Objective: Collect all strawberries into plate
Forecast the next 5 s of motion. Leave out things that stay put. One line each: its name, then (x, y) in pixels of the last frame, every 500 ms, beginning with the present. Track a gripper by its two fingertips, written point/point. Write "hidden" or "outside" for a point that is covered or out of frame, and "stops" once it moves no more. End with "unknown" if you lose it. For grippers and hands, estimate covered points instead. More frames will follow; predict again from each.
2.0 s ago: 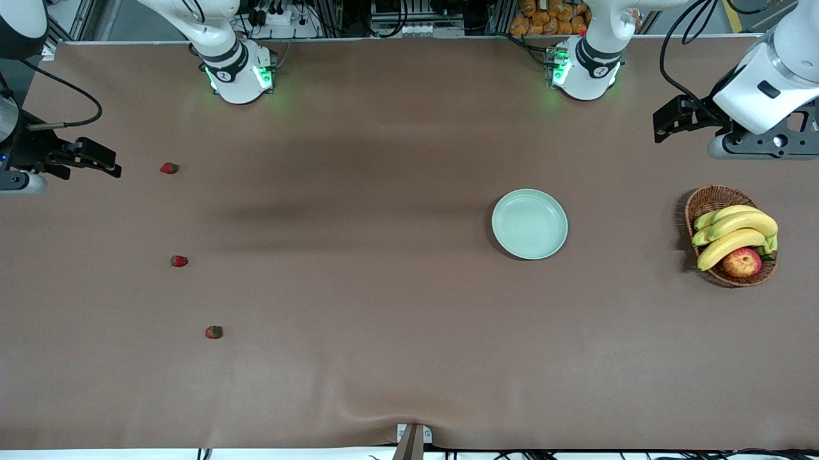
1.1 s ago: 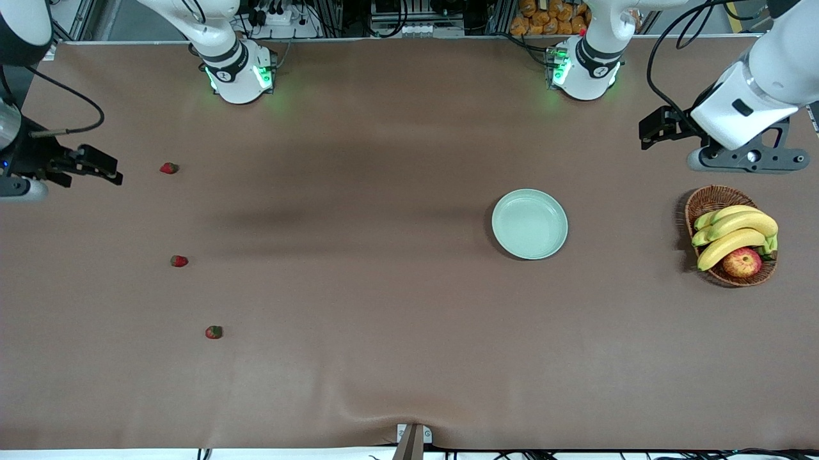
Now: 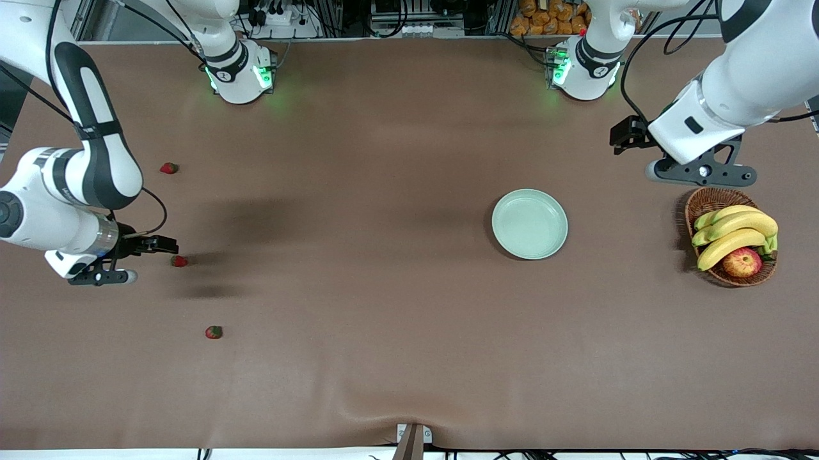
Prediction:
red strawberry: (179, 261) (179, 261) (179, 261) (179, 261) hidden hidden hidden hidden hidden (468, 231) (468, 231)
robot's left gripper: (617, 151)/(670, 156) (611, 151)/(663, 157) (612, 152)/(664, 158) (613, 153)/(665, 158) (615, 154)/(667, 159) (614, 155)/(666, 160) (600, 177)/(650, 178) (586, 187)/(633, 184) (581, 190)/(627, 187) (572, 207)/(613, 197) (536, 217)/(572, 204)
robot's right gripper: (140, 252)/(175, 250) (152, 254)/(183, 252) (168, 262)/(186, 261) (168, 260)/(180, 260) (216, 259)/(228, 261) (282, 251)/(293, 256) (362, 248)/(371, 255) (425, 238)/(434, 246) (447, 224)/(455, 232) (435, 225)/(454, 243) (388, 248)/(410, 274)

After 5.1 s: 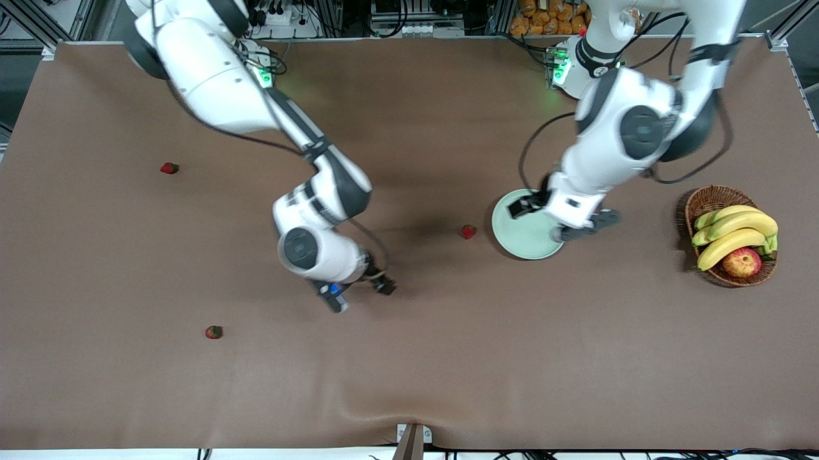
red strawberry: (468, 231) (468, 231) hidden hidden hidden hidden hidden hidden hidden (539, 213) hidden
robot's left gripper: (515, 216)/(550, 204) (466, 220)/(501, 216) (455, 231)/(488, 230) (450, 229)/(482, 229) (453, 229)/(478, 229) (459, 230)/(473, 230) (463, 232)/(474, 232) (498, 233)/(509, 231) (536, 234)/(547, 232) (534, 234)/(559, 229) (523, 240)/(556, 232)
robot's right gripper: (368, 257)/(391, 282) (280, 278)/(307, 299) (217, 296)/(250, 310) (185, 305)/(217, 314) (194, 327)/(222, 335) (202, 331)/(221, 337) (205, 333)/(215, 336) (206, 327)/(216, 329) (245, 311)/(254, 316) (325, 293)/(332, 300) (391, 274)/(397, 282)

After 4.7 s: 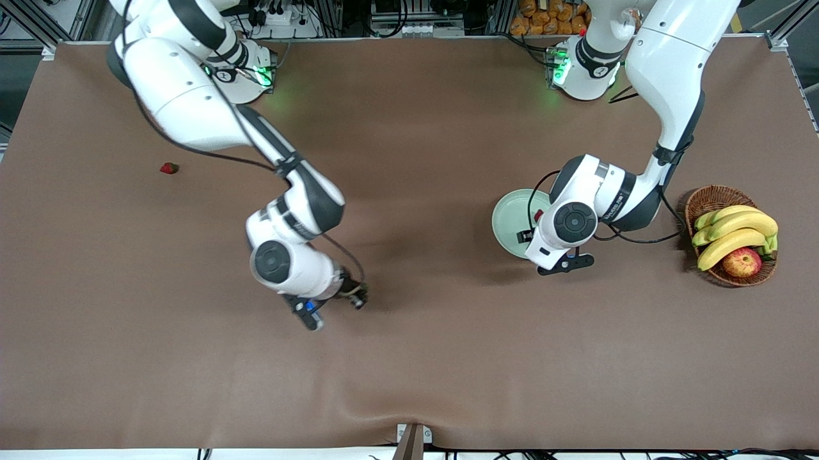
robot's left gripper: (529, 237)/(562, 229) (521, 241)/(554, 233) (514, 245)/(547, 236) (506, 251)/(540, 243) (471, 252)/(506, 247) (418, 241)/(451, 241) (423, 246)/(456, 247) (424, 247)/(457, 249) (430, 250)/(449, 251) (432, 250)/(448, 251) (436, 254)/(442, 254)
robot's right gripper: (355, 286)/(362, 293) (416, 263)/(422, 271) (429, 250)/(436, 259) (414, 248)/(430, 273) (363, 274)/(379, 305) (289, 293)/(313, 317) (219, 288)/(249, 305) (182, 258)/(216, 268) (170, 220)/(205, 225) (142, 198)/(176, 200) (137, 180)/(168, 181)

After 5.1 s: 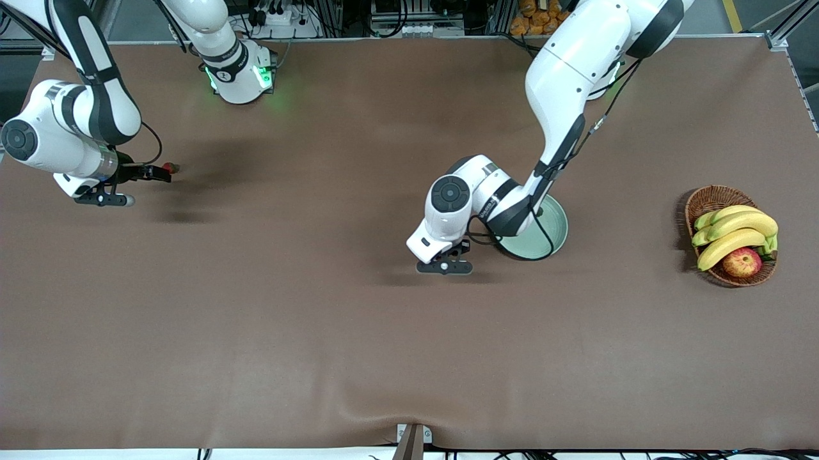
red strawberry: (169, 167) (169, 167) (169, 167) (169, 167) (169, 167) hidden hidden hidden (228, 231) (283, 242) (346, 254)
robot's left gripper: (437, 257)/(443, 257) (467, 257)/(472, 256) (537, 241)/(542, 239) (529, 227)/(534, 225) (523, 228)/(542, 221) (526, 250)/(560, 237) (535, 257)/(570, 244) (533, 258)/(568, 245) stops
robot's right gripper: (137, 177)/(168, 178) (146, 168)/(176, 170) (143, 166)/(172, 167) (153, 167)/(174, 167) (163, 167)/(177, 168) (166, 168)/(176, 168) (169, 183)/(179, 183) (176, 200)/(189, 202) (220, 225)/(231, 229) (263, 247)/(273, 253) (336, 259)/(344, 267)

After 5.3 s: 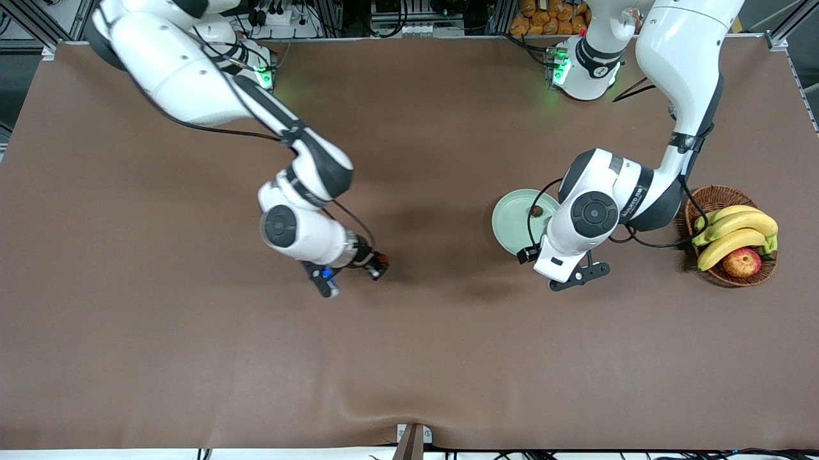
red strawberry: (381, 261) (420, 256) (430, 253) (433, 253) (433, 253) (435, 253) (435, 253) hidden hidden hidden hidden
robot's left gripper: (529, 259)/(563, 246) (528, 259)/(562, 247) (528, 260)/(562, 248) (527, 260)/(562, 248) (525, 263)/(559, 251) (503, 269)/(535, 254) (451, 259)/(482, 244) (426, 253)/(454, 236) (426, 255)/(452, 235) (420, 252)/(444, 229) (420, 256)/(439, 231)
robot's right gripper: (377, 257)/(384, 266) (420, 250)/(427, 259) (429, 249)/(435, 258) (427, 247)/(442, 268) (400, 262)/(415, 291) (344, 272)/(362, 303) (265, 270)/(291, 296) (168, 267)/(205, 279) (86, 236)/(132, 235) (41, 192)/(91, 188) (47, 181)/(98, 176)

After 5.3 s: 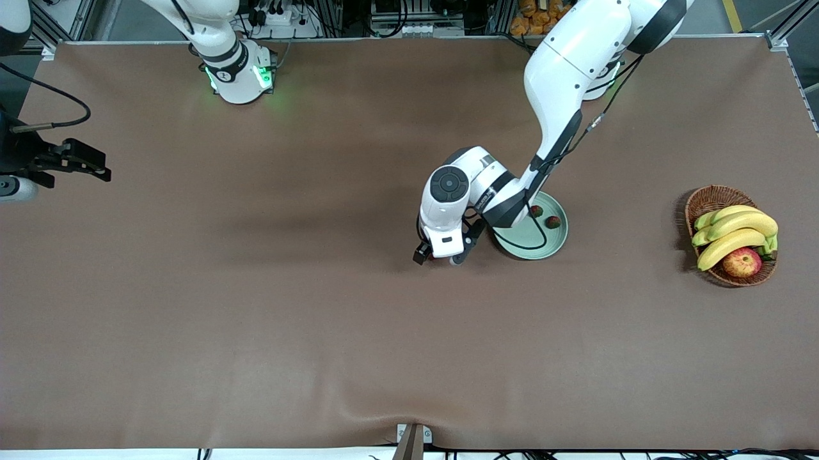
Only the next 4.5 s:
robot's left gripper: (423, 258)/(440, 232) (429, 262)/(447, 237) (429, 261)/(445, 240) (431, 259)/(442, 245) (432, 259)/(439, 251) (470, 270)/(476, 260) (518, 253)/(525, 244) (515, 239)/(528, 225) (526, 253)/(555, 231) (575, 249)/(615, 231)
robot's right gripper: (56, 183)/(108, 177) (35, 180)/(86, 177) (24, 178)/(77, 176) (24, 175)/(76, 172) (22, 174)/(75, 172) (17, 180)/(71, 178) (23, 175)/(75, 173) stops

